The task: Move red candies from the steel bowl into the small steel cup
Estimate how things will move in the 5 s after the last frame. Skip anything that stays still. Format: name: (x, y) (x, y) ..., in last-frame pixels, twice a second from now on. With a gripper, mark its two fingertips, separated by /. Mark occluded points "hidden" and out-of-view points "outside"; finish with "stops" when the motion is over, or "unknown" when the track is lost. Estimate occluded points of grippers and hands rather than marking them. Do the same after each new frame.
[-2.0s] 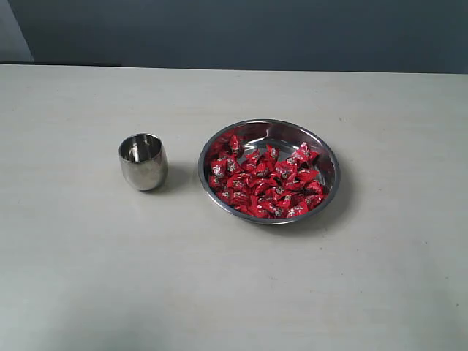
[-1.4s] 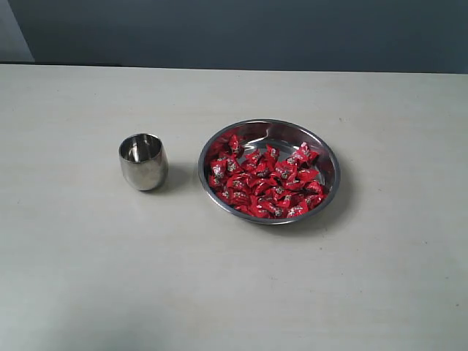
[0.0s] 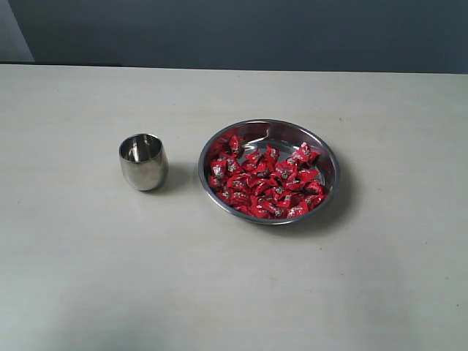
red wrapped candy: (271, 154) (271, 154) (271, 155) (271, 155) (269, 154) (245, 126) (205, 120) hidden (148, 151) (146, 157) (146, 157)
robot's right gripper: outside (275, 152)/(295, 145) (258, 145)/(277, 137) (259, 154)/(278, 146) (261, 157)/(277, 150) (259, 125)/(267, 123) (151, 123)/(160, 118) (122, 130)/(130, 125) (130, 149)/(146, 140) (155, 120)/(173, 110) (211, 137)/(228, 129)

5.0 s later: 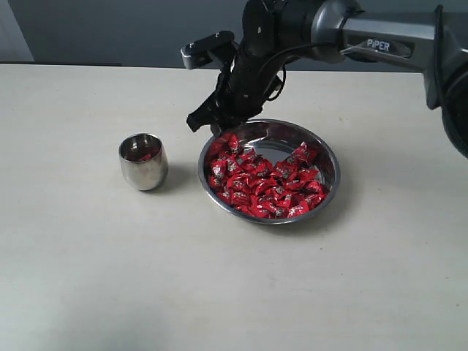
robot's right gripper: (211, 137)/(228, 129) (223, 147)/(239, 139) (231, 158)/(239, 153) (223, 131)/(232, 127) (145, 126)/(156, 121) (139, 141)/(149, 136) (130, 153)/(150, 143) (230, 139)/(248, 130) (250, 169)/(271, 158) (242, 176)/(263, 165) (241, 179)/(263, 169)

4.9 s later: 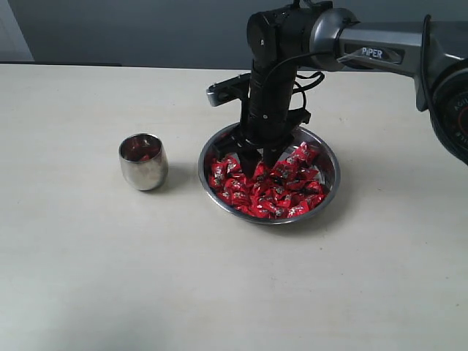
red wrapped candy: (261, 186) (263, 187) (258, 183) (259, 184) (260, 184) (261, 185) (260, 191) (253, 163) (182, 135) (145, 140) (141, 143)
robot's right gripper: (242, 179)/(264, 169) (245, 194)/(267, 184) (254, 183)/(254, 182) (251, 158)/(251, 158) (233, 168)/(251, 159) (245, 189)/(262, 179) (251, 197)/(260, 192) (247, 165)/(247, 165) (182, 133)/(183, 133) (144, 144)/(145, 144) (134, 143)/(141, 139)

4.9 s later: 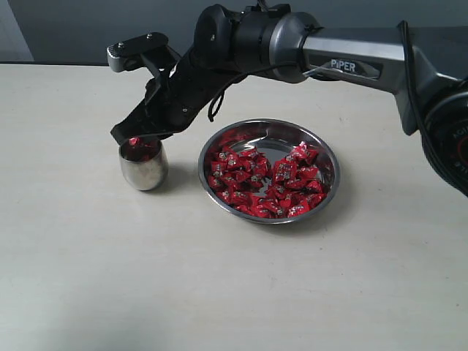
robot's right gripper: (138, 141)/(139, 141) (164, 136)/(179, 127) (247, 159)/(262, 152) (254, 169)/(268, 162) (245, 176)/(260, 170) (251, 173)/(251, 173) (250, 147)/(250, 147) (249, 183)/(262, 176) (245, 182)/(256, 177) (246, 191)/(258, 185) (248, 191)/(256, 187)

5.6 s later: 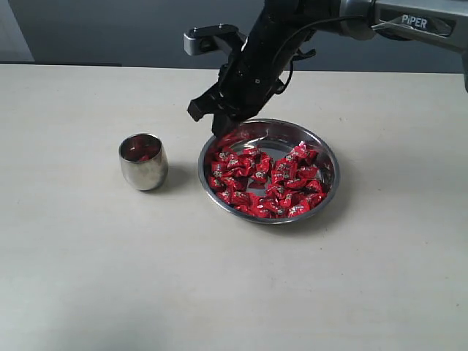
red wrapped candy: (259, 178) (260, 178) (260, 180) hidden hidden hidden hidden (147, 156) stops
robot's right gripper: (209, 135)/(209, 135) (234, 182)/(254, 172) (242, 186)/(262, 176) (246, 187)/(256, 182) (220, 141)/(231, 136) (134, 126)/(147, 123) (134, 138)/(146, 134) (132, 140)/(148, 134) (239, 139)/(255, 134) (258, 162)/(276, 155) (262, 166)/(268, 164)

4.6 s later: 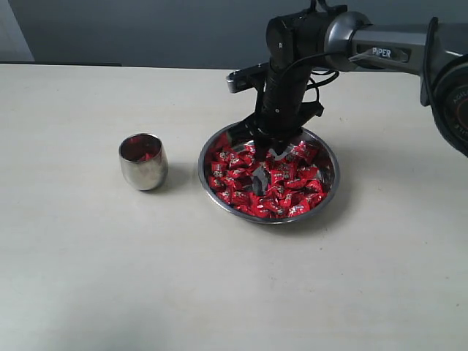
red wrapped candy: (268, 161) (266, 160) (202, 122) (135, 127) (139, 148) (140, 154) stops
red wrapped candy: (233, 183) (233, 183) (233, 183) (233, 183) (233, 183) (233, 183) (233, 184) (234, 185) hidden hidden (135, 113)
robot's right gripper: (257, 161)/(275, 154) (264, 163)/(265, 163) (194, 121)/(194, 121) (132, 128)/(132, 127) (125, 138)/(145, 133) (208, 136)/(228, 130) (214, 177)/(237, 169) (219, 193)/(241, 184) (224, 190)/(235, 186) (213, 153)/(224, 149) (131, 118)/(132, 118)

